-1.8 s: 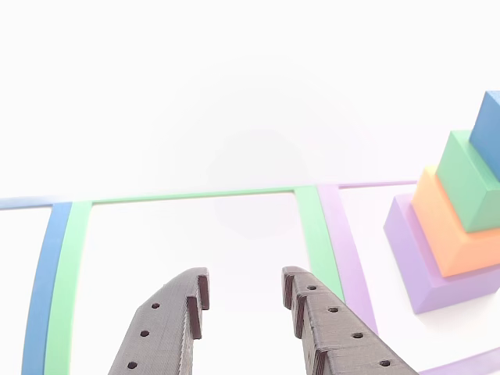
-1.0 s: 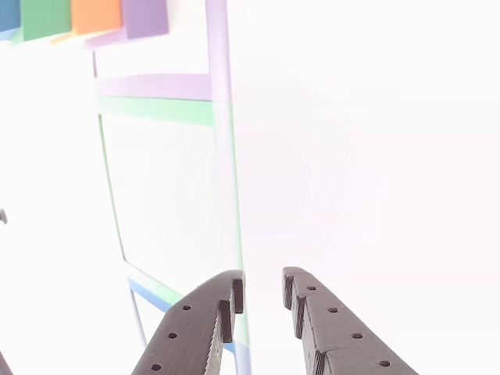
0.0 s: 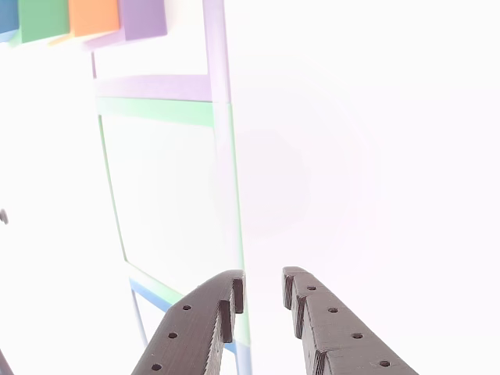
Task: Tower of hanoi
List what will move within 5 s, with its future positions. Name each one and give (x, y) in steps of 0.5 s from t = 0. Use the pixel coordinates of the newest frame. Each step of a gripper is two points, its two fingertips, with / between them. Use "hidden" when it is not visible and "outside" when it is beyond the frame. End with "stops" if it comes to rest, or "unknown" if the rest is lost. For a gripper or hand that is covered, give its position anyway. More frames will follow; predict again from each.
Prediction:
small blue cube: (7, 16) (7, 16) (7, 16) (7, 16) (7, 16) (7, 16) hidden (346, 76) (291, 191) (170, 168) (142, 225)
green block: (42, 20) (42, 20) (42, 20) (42, 20) (42, 20) (45, 16) (120, 17) (355, 106) (287, 209) (173, 196) (149, 264)
grey two-finger gripper: (241, 276)/(286, 273) (241, 276)/(286, 273) (241, 276)/(286, 273) (241, 276)/(286, 273) (241, 276)/(286, 273) (241, 276)/(286, 273) (241, 276)/(286, 273) (241, 276)/(286, 273) (241, 276)/(286, 273) (209, 273)/(286, 273) (62, 284)/(286, 273)

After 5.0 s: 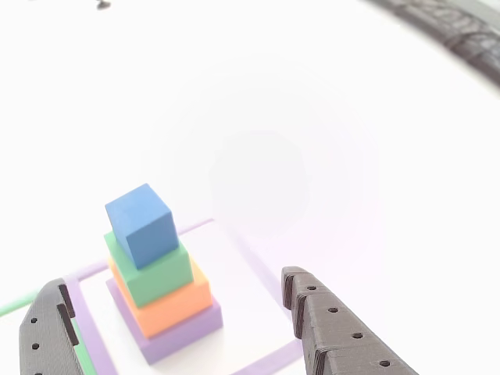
small blue cube: (142, 225) (168, 240) (184, 266) (173, 312) (195, 313) (220, 289) (230, 285) (237, 291) (242, 288) stops
green block: (149, 264) (172, 283) (186, 309) (177, 348) (199, 351) (221, 330) (229, 326) (237, 331) (246, 333) (254, 335) (266, 312)
grey two-finger gripper: (62, 284)/(286, 273) (62, 284)/(286, 273) (62, 284)/(286, 273) (67, 282)/(286, 273) (71, 282)/(286, 273) (95, 278)/(286, 273) (112, 276)/(286, 273) (149, 274)/(287, 273) (187, 273)/(288, 273) (200, 273)/(288, 273) (200, 273)/(288, 273)

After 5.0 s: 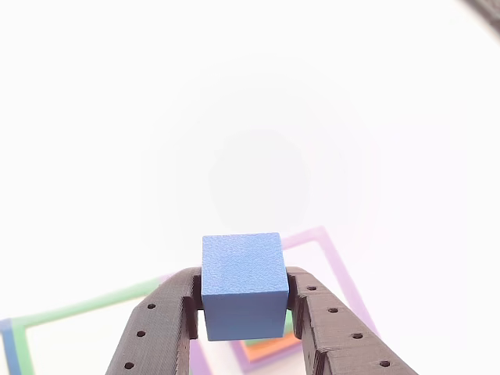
small blue cube: (245, 287) (245, 286) (245, 286) (245, 286) (245, 286) (244, 289) (242, 302) (240, 315) (210, 316) (137, 296) (75, 296)
green block: (266, 312) (312, 228) (374, 183) (433, 224) (454, 248) (479, 199) (486, 187) (493, 176) (445, 171) (314, 176) (213, 181)
grey two-finger gripper: (200, 273)/(288, 273) (200, 273)/(288, 272) (200, 273)/(288, 272) (200, 273)/(288, 272) (200, 273)/(288, 272) (193, 273)/(288, 272) (156, 275)/(287, 272) (120, 276)/(286, 272) (121, 277)/(286, 272) (178, 275)/(286, 272) (167, 277)/(286, 272)

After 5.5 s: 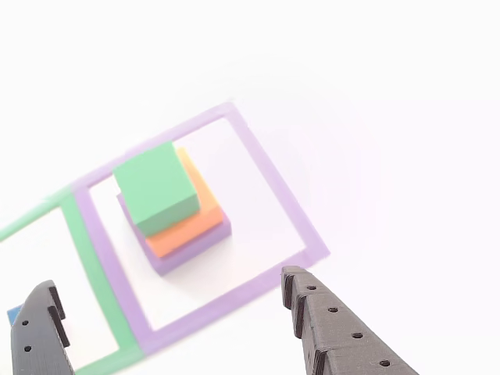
small blue cube: (28, 323) hidden hidden hidden hidden hidden hidden hidden hidden (302, 253) (381, 318)
green block: (156, 188) (130, 293) (168, 278) (203, 271) (217, 290) (222, 295) (225, 291) (227, 288) stops
grey two-finger gripper: (52, 285)/(286, 272) (37, 288)/(286, 272) (37, 288)/(286, 272) (40, 288)/(286, 272) (68, 284)/(286, 272) (140, 274)/(286, 273) (151, 274)/(287, 272) (162, 273)/(287, 272) (168, 273)/(287, 272) stops

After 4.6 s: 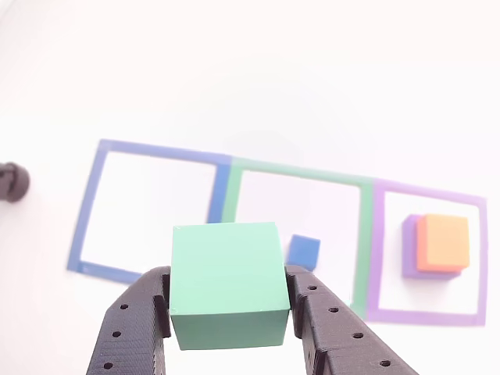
small blue cube: (302, 253) (401, 334) hidden (498, 370) hidden hidden hidden hidden hidden hidden (214, 217)
green block: (229, 286) (229, 285) (229, 285) (229, 285) (229, 285) (223, 292) (182, 300) (141, 309) (106, 284) (73, 252) (39, 220)
grey two-finger gripper: (168, 273)/(287, 272) (168, 273)/(287, 272) (168, 273)/(287, 272) (168, 273)/(287, 272) (168, 273)/(287, 272) (137, 273)/(286, 272) (167, 273)/(286, 272) (196, 273)/(286, 272) (163, 275)/(286, 272) (115, 279)/(286, 272) (67, 282)/(286, 272)

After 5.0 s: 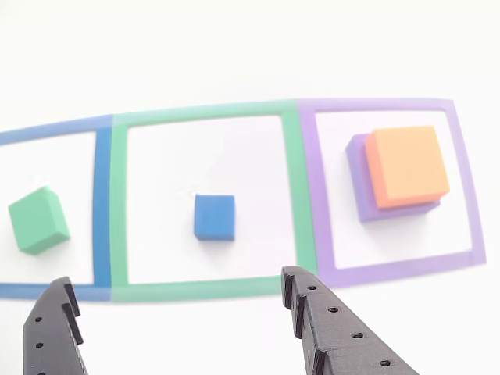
small blue cube: (214, 217) (193, 245) (171, 272) (176, 292) (221, 298) (241, 300) stops
green block: (39, 220) hidden hidden hidden hidden hidden hidden (82, 317) (175, 235) (211, 244) (216, 305)
grey two-finger gripper: (67, 282)/(286, 272) (63, 283)/(286, 272) (59, 284)/(286, 272) (81, 282)/(286, 272) (143, 275)/(286, 272) (184, 273)/(286, 272) (200, 273)/(287, 272) stops

